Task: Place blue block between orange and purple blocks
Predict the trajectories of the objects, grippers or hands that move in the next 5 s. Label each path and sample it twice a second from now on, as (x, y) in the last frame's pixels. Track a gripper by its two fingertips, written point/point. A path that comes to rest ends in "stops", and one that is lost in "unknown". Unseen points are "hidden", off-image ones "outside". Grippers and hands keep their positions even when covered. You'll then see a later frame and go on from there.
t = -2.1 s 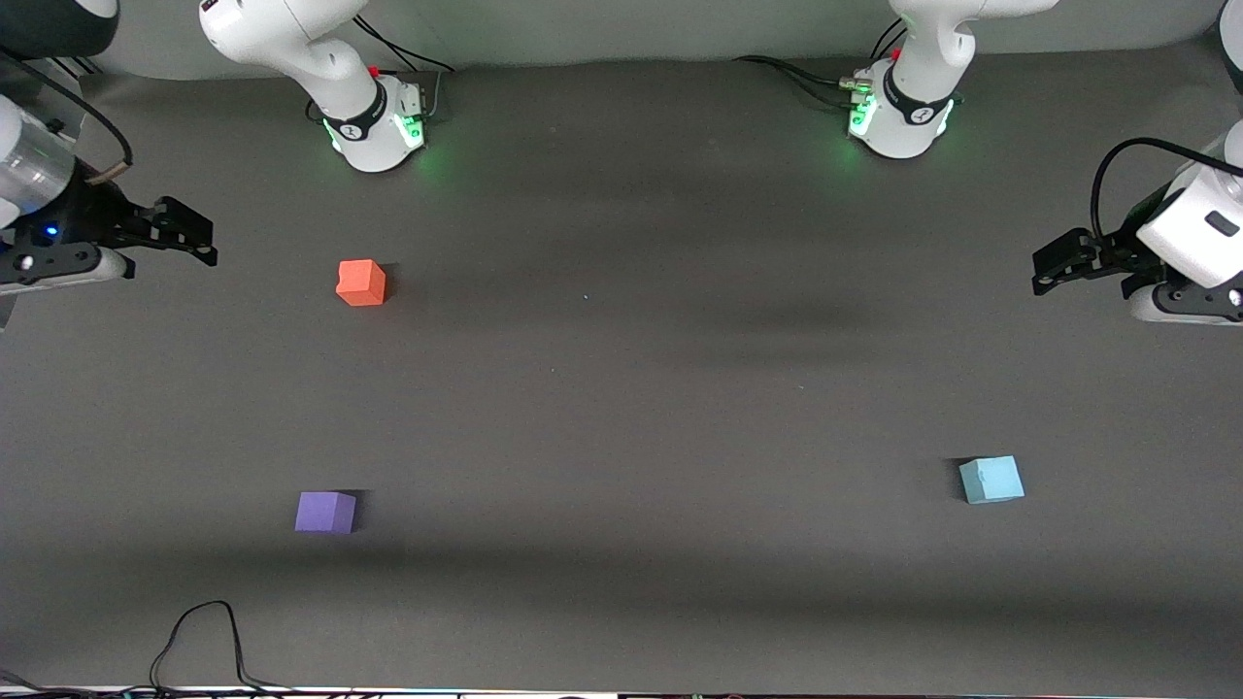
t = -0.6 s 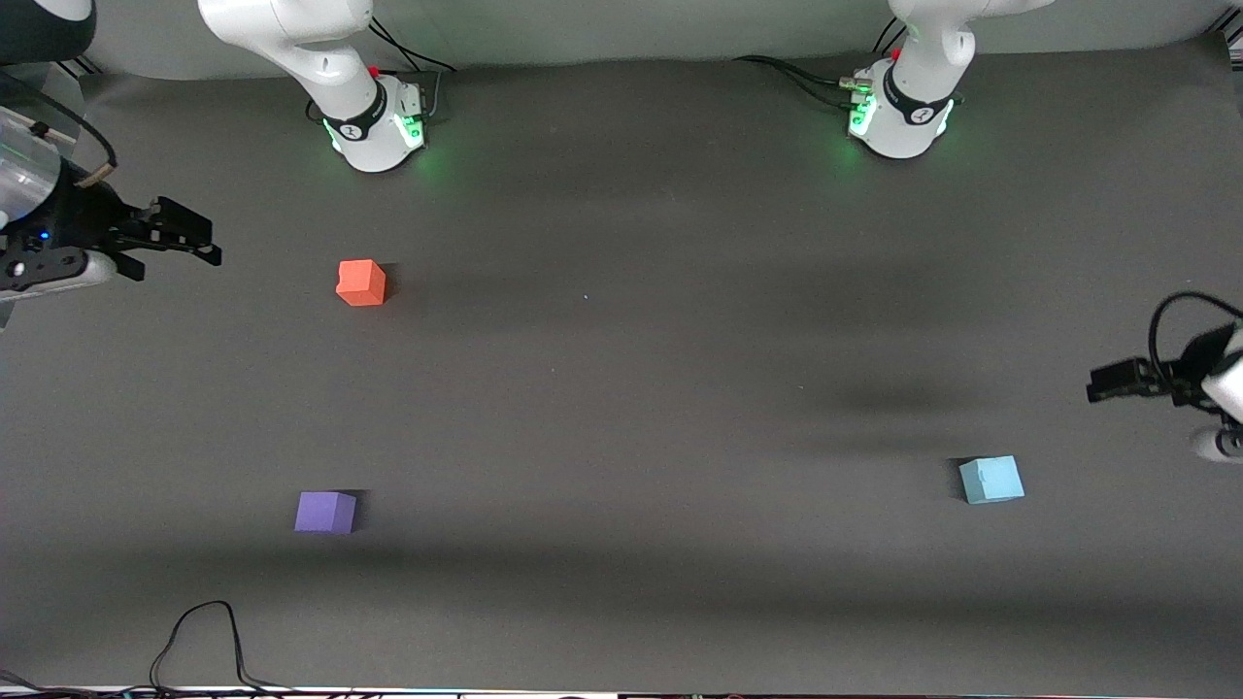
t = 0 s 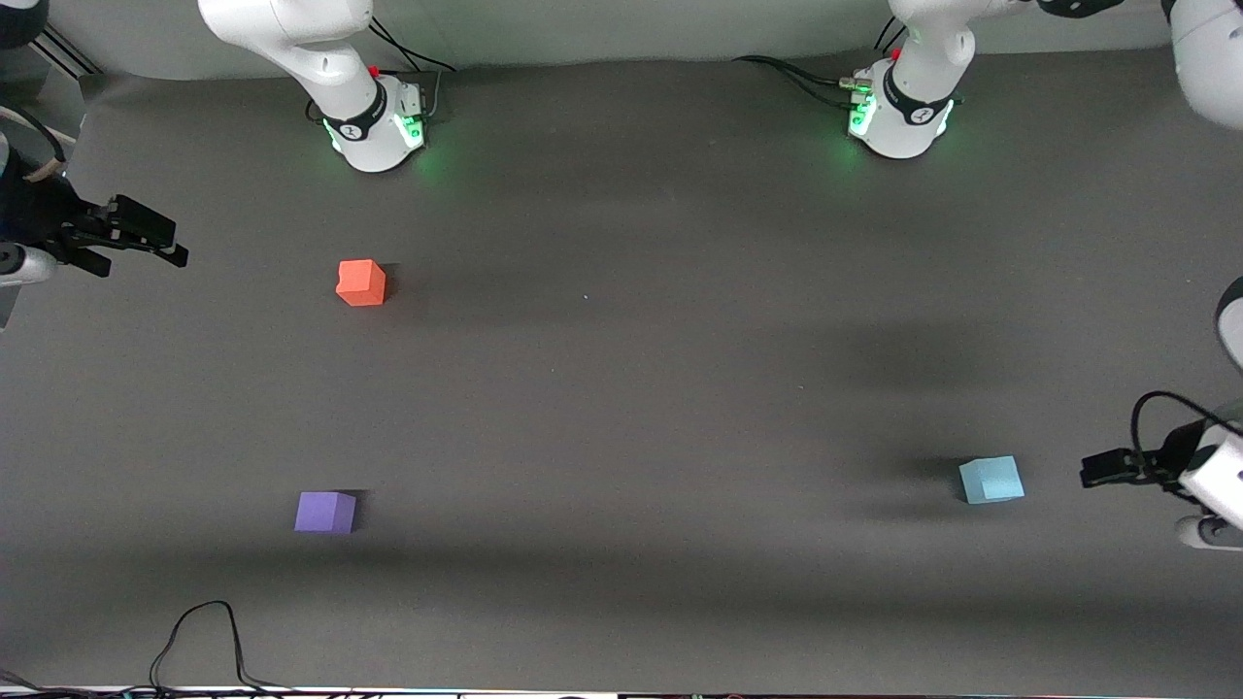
light blue block: (991, 480) (991, 480) (991, 480) (991, 480) (968, 473) (900, 445) hidden hidden hidden hidden (600, 369)
robot's left gripper: (1085, 482)/(1159, 486) (988, 497)/(1049, 502) (970, 484)/(1026, 487) (969, 481)/(1002, 481) (993, 481)/(1029, 482) (886, 445)/(925, 442) (653, 385)/(688, 380) (585, 365)/(615, 363) (582, 370)/(619, 368) (603, 402)/(658, 394) (826, 441)/(889, 433)
robot's right gripper: (113, 270)/(183, 261) (118, 277)/(185, 269) (116, 284)/(184, 276) (125, 291)/(191, 283) (117, 296)/(181, 291) (138, 295)/(199, 293) (214, 279)/(282, 265) (260, 300)/(328, 283) (270, 308)/(338, 291) (292, 303)/(359, 285) (399, 288)/(465, 273)

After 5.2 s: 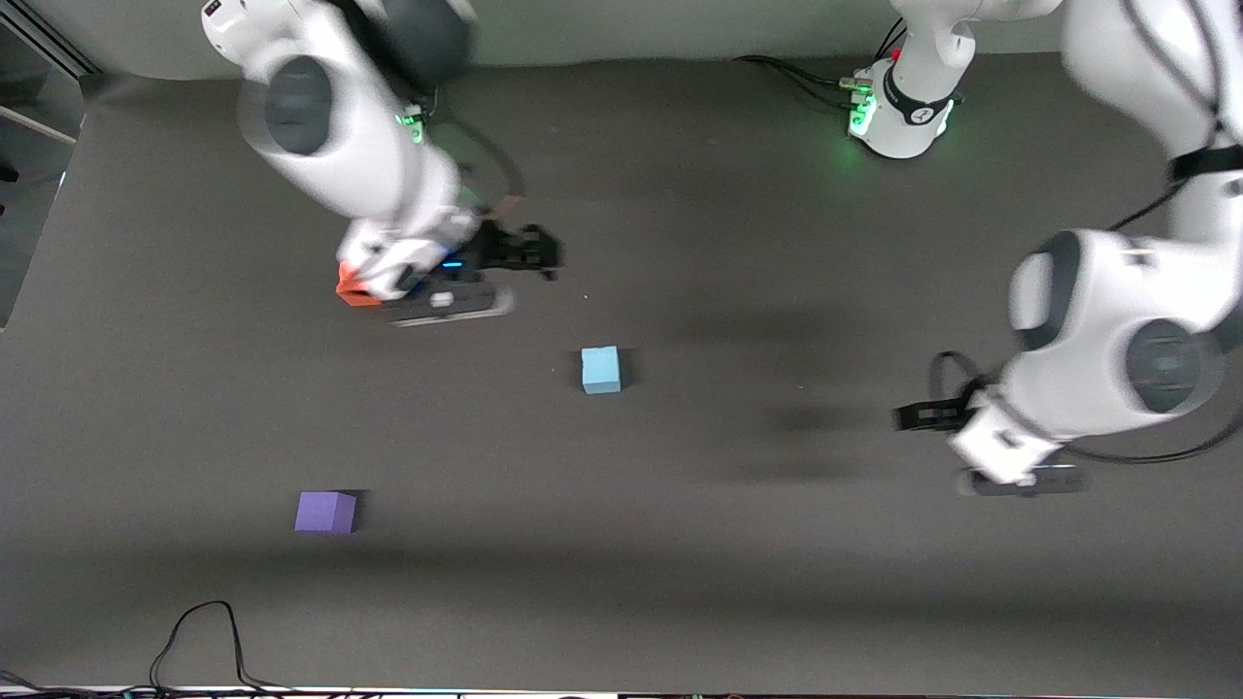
light blue block: (600, 369) (600, 369) (600, 369) (600, 369) (600, 369) (600, 369) (544, 352) (390, 329) (270, 330) (275, 356) (324, 395)
robot's left gripper: (904, 424)/(970, 421) (1081, 373)/(1159, 374) (1120, 326)/(1206, 333) (1130, 270)/(1224, 279) (1100, 253)/(1195, 263) (1093, 262)/(1185, 265) (1085, 262)/(1176, 266) (1081, 263)/(1171, 267) (1079, 268)/(1168, 273) stops
robot's right gripper: (478, 283)/(544, 274) (552, 304)/(615, 302) (570, 350)/(625, 347) (579, 361)/(628, 357) (592, 374)/(624, 372) (596, 380)/(625, 378) (540, 347)/(577, 344) (393, 327)/(432, 320) (226, 314)/(262, 306) (283, 359)/(315, 354) (318, 393)/(346, 386)

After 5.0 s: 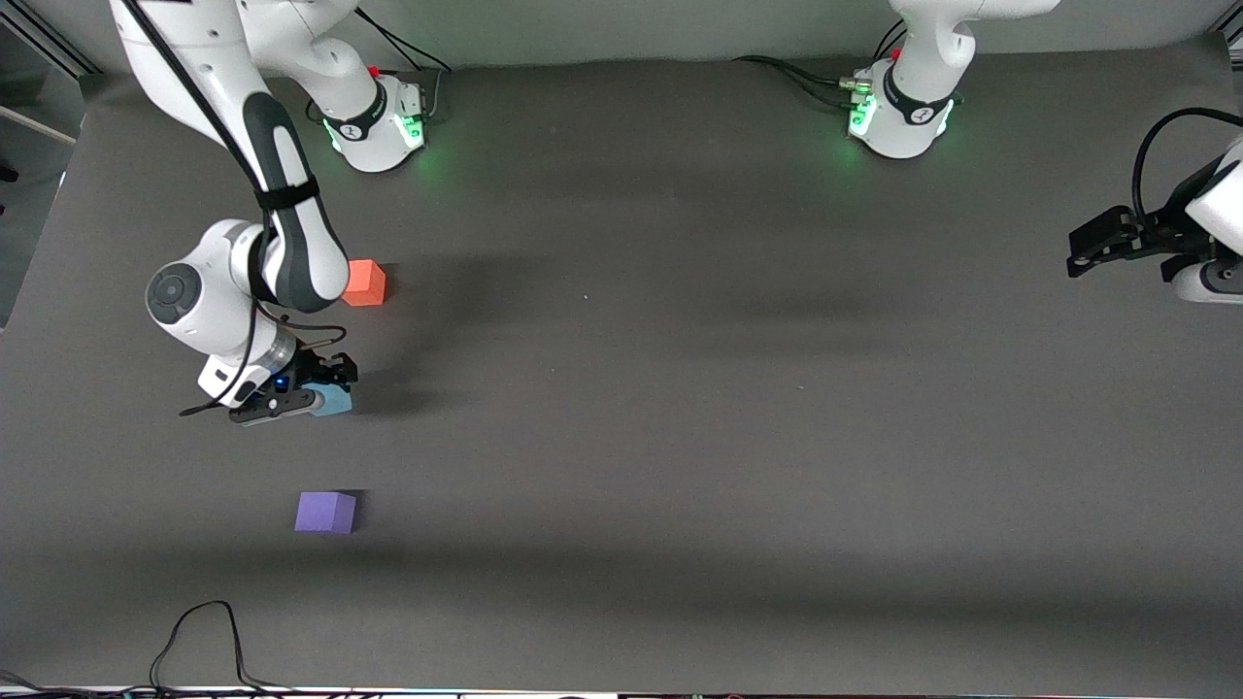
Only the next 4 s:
robot's right gripper: (318, 394)/(346, 387) (329, 403)/(356, 396) (332, 404)/(359, 398) (326, 404)/(372, 395) (329, 423)/(378, 411) (325, 431)/(382, 417) (232, 403)/(301, 384) (194, 352)/(266, 332) (150, 298)/(225, 287)

